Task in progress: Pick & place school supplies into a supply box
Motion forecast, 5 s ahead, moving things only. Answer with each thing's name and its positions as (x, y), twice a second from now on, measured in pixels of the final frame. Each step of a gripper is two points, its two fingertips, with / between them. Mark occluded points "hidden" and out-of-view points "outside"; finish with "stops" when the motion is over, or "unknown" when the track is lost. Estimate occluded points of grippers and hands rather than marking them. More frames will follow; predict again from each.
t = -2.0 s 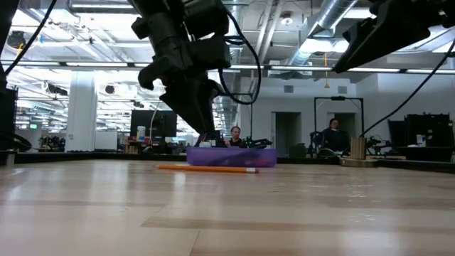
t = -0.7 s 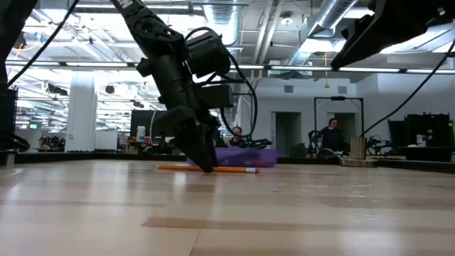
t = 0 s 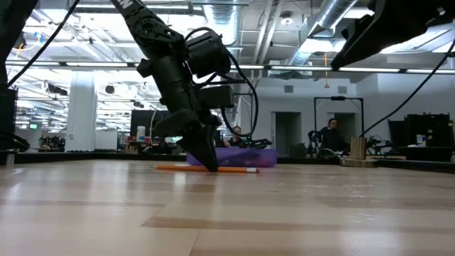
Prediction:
robot's left gripper: (206, 183)/(205, 183) (210, 175)/(210, 175) (210, 171)/(210, 171) (211, 169)/(211, 169) (216, 160)/(216, 160) (215, 151)/(215, 151) (198, 157)/(195, 157) (206, 155)/(196, 158) (203, 183)/(193, 188) (199, 187)/(196, 189) (198, 188)/(197, 188)

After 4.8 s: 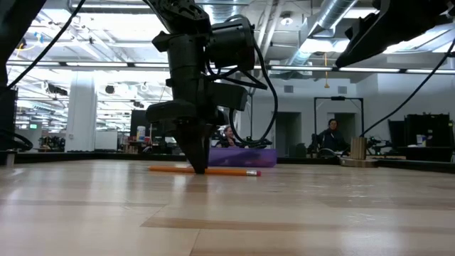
orange pencil: (204, 171) (210, 155) (215, 140) (224, 121) (234, 126) (237, 154) (238, 160) stops
robot's left gripper: (197, 188)/(197, 188) (199, 186)/(199, 186) (213, 143)/(213, 143) (228, 115)/(228, 115) (233, 127)/(233, 127) (227, 136)/(227, 138) (253, 57)/(252, 50) (198, 12)/(196, 2) (135, 52)/(132, 44) (125, 74)/(121, 67) (124, 79)/(121, 73)
robot's right gripper: (350, 58)/(338, 66) (350, 58)/(338, 66) (352, 61)/(341, 69) (353, 63)/(341, 70) (347, 64)/(336, 69) (347, 64)/(337, 70) (331, 51)/(326, 62) (310, 14)/(301, 31) (381, 4)/(363, 22) (388, 66)/(373, 78) (386, 68)/(372, 80)

